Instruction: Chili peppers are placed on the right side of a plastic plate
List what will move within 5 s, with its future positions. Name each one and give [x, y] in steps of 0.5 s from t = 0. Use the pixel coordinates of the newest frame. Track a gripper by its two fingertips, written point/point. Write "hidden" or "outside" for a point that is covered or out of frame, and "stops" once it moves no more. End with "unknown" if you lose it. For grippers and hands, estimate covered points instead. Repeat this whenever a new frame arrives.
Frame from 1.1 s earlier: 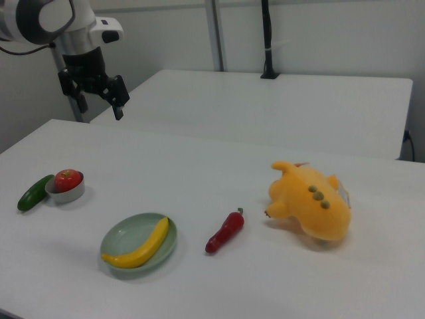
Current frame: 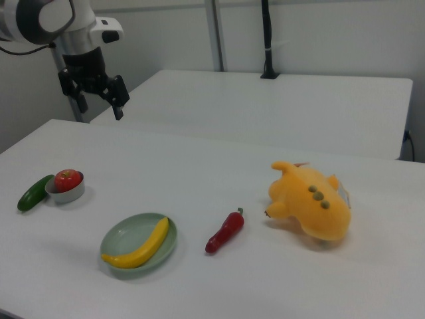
gripper: [120, 119]/[88, 112] [121, 123]/[88, 118] [122, 126]/[88, 122] [122, 128]/[88, 123] [136, 134]/[102, 129] [182, 142]/[150, 137] [220, 167]/[188, 162] [236, 201]/[206, 195] [248, 229]/[218, 223] [240, 236]/[227, 233] [235, 235]/[222, 232]

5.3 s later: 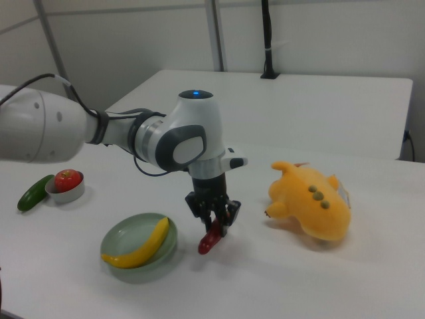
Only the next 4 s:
red chili pepper: [216, 231] [198, 250] [180, 269] stops
gripper: [225, 236]/[212, 233] [199, 260]/[185, 256] [189, 272]/[176, 268] [196, 270]/[169, 262] [205, 239]/[172, 231] [192, 180]/[159, 171] [144, 118]/[120, 103] [111, 115]/[86, 103] [120, 120]/[91, 115]

